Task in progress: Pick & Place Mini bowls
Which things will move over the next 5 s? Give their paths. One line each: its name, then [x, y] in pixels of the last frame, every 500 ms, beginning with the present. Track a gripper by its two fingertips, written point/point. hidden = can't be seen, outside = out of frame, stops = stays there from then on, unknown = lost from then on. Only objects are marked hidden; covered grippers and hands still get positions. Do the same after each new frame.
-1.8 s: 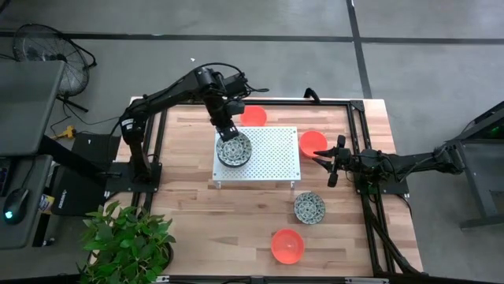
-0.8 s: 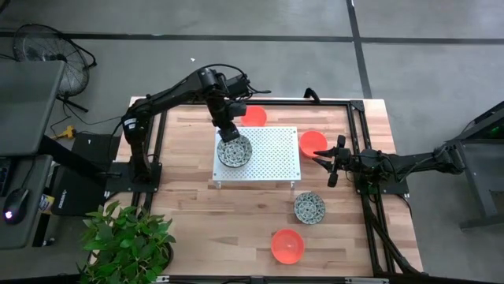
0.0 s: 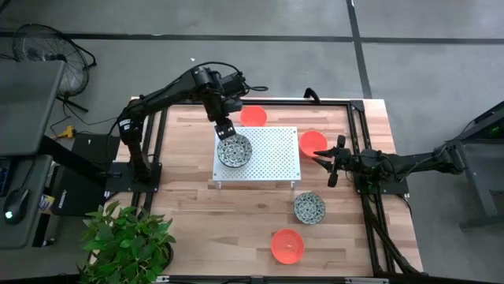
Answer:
robot's left gripper: [224, 124]/[227, 131] [226, 119]/[228, 126] [236, 95]/[238, 103] [240, 86]/[241, 93] [244, 91]/[246, 97] [245, 99]/[249, 104] [243, 105]/[247, 110] [242, 107]/[245, 112] [242, 107]/[245, 113] [244, 113]/[246, 118] [245, 116]/[245, 116]

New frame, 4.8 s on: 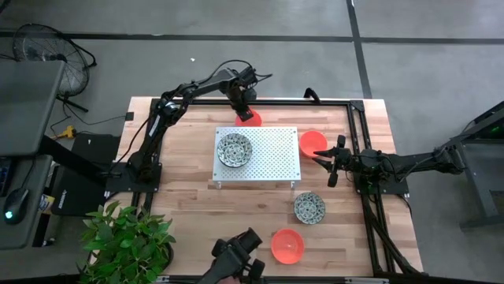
red plastic bowl: [248, 121] [253, 118] [257, 115] [261, 112] [264, 111] [258, 106] [256, 108] stops
robot's left gripper: [245, 116]/[245, 116] [249, 109]/[249, 109] [251, 95]/[251, 95] [262, 104]/[262, 104] [265, 100]/[265, 100] [259, 97]/[259, 97] [257, 98]/[257, 98] [258, 97]/[258, 97] [258, 101]/[258, 101] [256, 97]/[256, 97] [256, 97]/[256, 97]
robot's right gripper: [312, 158]/[313, 153] [312, 158]/[313, 153] [312, 158]/[313, 153] [312, 158]/[313, 153] [312, 158]/[313, 153] [318, 139]/[320, 137] [333, 123]/[333, 122] [330, 118]/[332, 113] [299, 118]/[299, 111] [279, 116]/[275, 106] [278, 118]/[272, 110]

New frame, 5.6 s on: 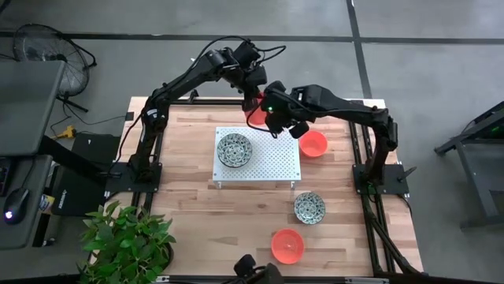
red plastic bowl: [259, 109] [264, 111] [268, 113] [267, 114] [268, 111] [273, 108] [282, 102] [289, 98] [299, 89] [300, 91] [299, 98]
robot's left gripper: [262, 97]/[262, 97] [267, 99]/[267, 99] [270, 102]/[270, 102] [270, 103]/[270, 103] [271, 102]/[271, 102] [274, 96]/[272, 105] [255, 72]/[254, 85] [228, 79]/[226, 92] [215, 116]/[213, 129] [192, 138]/[194, 149] [196, 153]/[197, 165]
robot's right gripper: [281, 115]/[275, 107] [276, 119]/[270, 111] [280, 125]/[274, 116] [281, 124]/[277, 118] [281, 123]/[281, 123] [282, 124]/[282, 124] [287, 118]/[287, 118] [293, 115]/[293, 115] [301, 109]/[301, 109] [299, 110]/[299, 110] [299, 116]/[299, 116]

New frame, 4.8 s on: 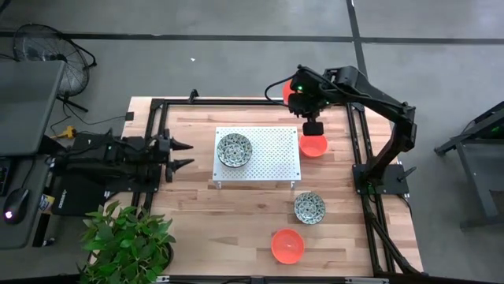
red plastic bowl: [300, 92] [298, 107] [295, 121] [293, 136] [281, 144] [277, 147] stops
robot's left gripper: [194, 148]/[195, 159] [197, 155]/[197, 167] [198, 160]/[197, 172] stops
robot's right gripper: [300, 113]/[300, 113] [299, 125]/[299, 125] [298, 139]/[298, 139] [291, 155]/[291, 155] [280, 160]/[280, 160] [279, 164]/[279, 164] [279, 164]/[279, 164] [282, 163]/[282, 163] [283, 165]/[282, 165] [283, 167]/[282, 163] [282, 165]/[280, 159]

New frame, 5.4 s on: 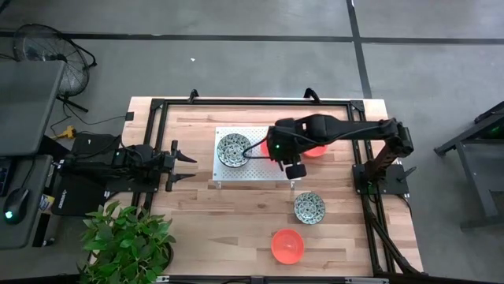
robot's right gripper: [281, 157]/[280, 151] [296, 144]/[297, 138] [310, 129]/[314, 124] [330, 130]/[336, 127] [323, 140]/[328, 139] [325, 145]/[330, 146] [323, 147]/[328, 148] [325, 146]/[327, 146] [326, 146]/[326, 146] [327, 146]/[327, 146] [332, 141]/[332, 141]

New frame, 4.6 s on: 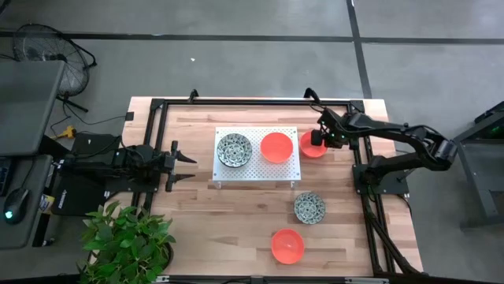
red plastic bowl: [313, 144] [320, 138] [324, 116] [322, 107] [307, 114] [291, 122] [280, 133] [278, 138] [279, 139] [281, 141] [281, 144]
robot's right gripper: [327, 146]/[327, 146] [334, 138]/[334, 138] [339, 116]/[339, 116] [338, 107]/[338, 107] [321, 101]/[321, 101] [298, 111]/[298, 111] [292, 124]/[292, 124] [290, 129]/[290, 129] [291, 129]/[291, 129] [290, 130]/[290, 130] [290, 135]/[290, 135]

